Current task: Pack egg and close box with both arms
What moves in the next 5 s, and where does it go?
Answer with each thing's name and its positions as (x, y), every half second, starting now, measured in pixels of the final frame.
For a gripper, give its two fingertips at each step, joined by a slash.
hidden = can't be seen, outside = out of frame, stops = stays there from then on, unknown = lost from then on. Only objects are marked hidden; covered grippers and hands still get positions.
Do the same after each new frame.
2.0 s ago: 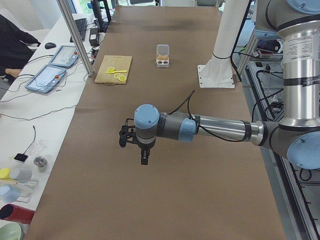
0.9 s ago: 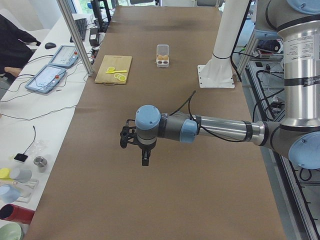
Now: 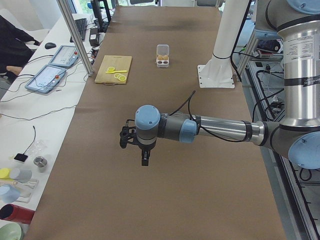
robot's left gripper: (146, 162)/(148, 144) (144, 160)/(146, 142) (140, 157)/(143, 141) (129, 147)/(134, 130) (127, 128)/(130, 112) (138, 117)/(140, 104) (148, 117)/(148, 106) (150, 118)/(150, 109) (148, 124)/(149, 113) (150, 124)/(150, 114) (152, 124)/(153, 114)

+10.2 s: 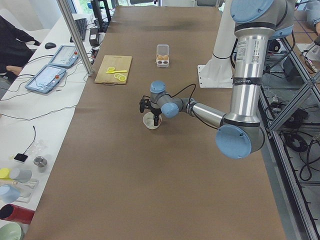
brown egg: (157, 121) (156, 119) (154, 118) (151, 110) (146, 92) (152, 74) (159, 59) hidden hidden hidden (160, 62)
robot's left gripper: (156, 125)/(157, 118) (156, 125)/(157, 117) (156, 122)/(156, 115) (151, 119)/(152, 111) (146, 97)/(144, 89) (151, 72)/(149, 64) (160, 62)/(157, 55) (162, 62)/(159, 55) (163, 61)/(161, 54) stops

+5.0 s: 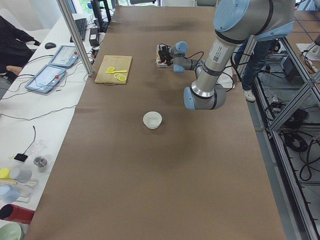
robot's left gripper: (165, 62)/(162, 53) (165, 62)/(161, 52) (156, 60)/(153, 50) (146, 63)/(141, 52) (143, 69)/(137, 57) (143, 72)/(137, 61) (143, 74)/(138, 63) (143, 75)/(138, 64) (144, 77)/(138, 66) stops
robot's right gripper: (154, 3)/(155, 1) (154, 3)/(155, 0) (153, 2)/(154, 0) (147, 5)/(148, 3) (147, 20)/(147, 18) (154, 38)/(153, 35) (158, 44)/(158, 43) (161, 47)/(161, 47) (163, 48)/(163, 48) (164, 54)/(164, 54) (161, 50)/(161, 50)

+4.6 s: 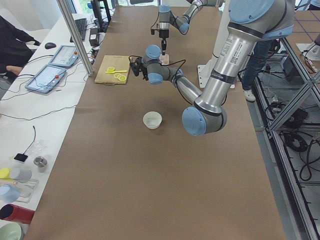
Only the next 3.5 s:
robot's left gripper: (144, 78)/(138, 67) (144, 78)/(138, 67) (137, 87)/(135, 75) (132, 115)/(134, 103) (132, 148)/(139, 134) (137, 165)/(145, 150) (142, 168)/(148, 152) (143, 170)/(149, 153)
robot's right gripper: (164, 55)/(164, 55) (158, 48)/(158, 48) (144, 27)/(145, 25) (143, 15)/(144, 10) (150, 9)/(151, 4) (154, 8)/(155, 3) stops

